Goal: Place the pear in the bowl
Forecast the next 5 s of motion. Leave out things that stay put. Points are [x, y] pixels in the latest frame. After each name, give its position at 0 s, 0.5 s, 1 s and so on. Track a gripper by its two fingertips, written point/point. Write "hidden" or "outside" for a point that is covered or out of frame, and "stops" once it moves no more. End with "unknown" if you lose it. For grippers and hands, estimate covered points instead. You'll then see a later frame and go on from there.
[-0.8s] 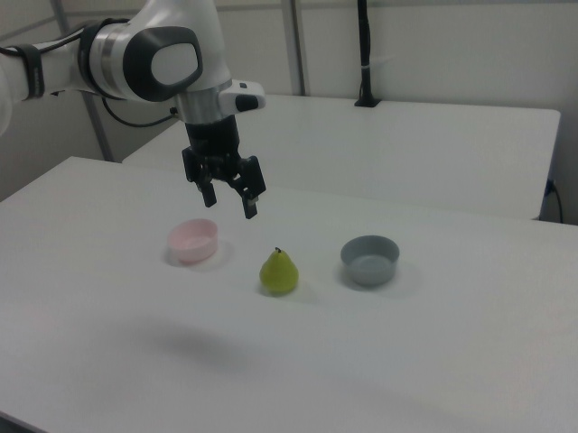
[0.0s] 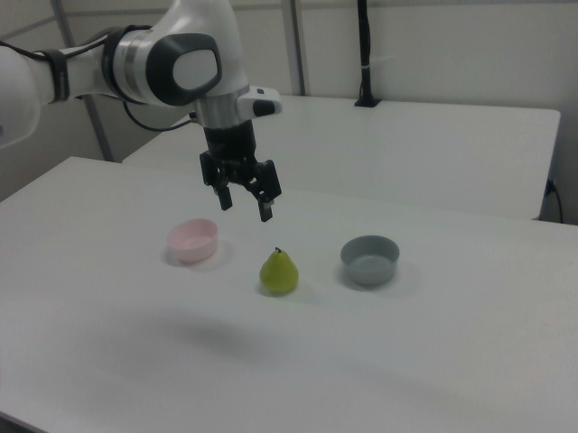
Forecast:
green pear: [279, 273] [279, 274] [280, 274] [280, 267] [281, 249] [259, 230] [213, 209] [190, 223] [189, 235] stops
gripper: [267, 219]/[231, 209] [295, 245]/[259, 237] [299, 268]/[265, 262] [299, 280]/[266, 274] [300, 271]/[271, 266] [295, 225]/[265, 220] [232, 214]/[205, 209] [202, 227]/[177, 221] [204, 241]/[178, 235] [203, 218]/[175, 211] [214, 198]/[181, 191]

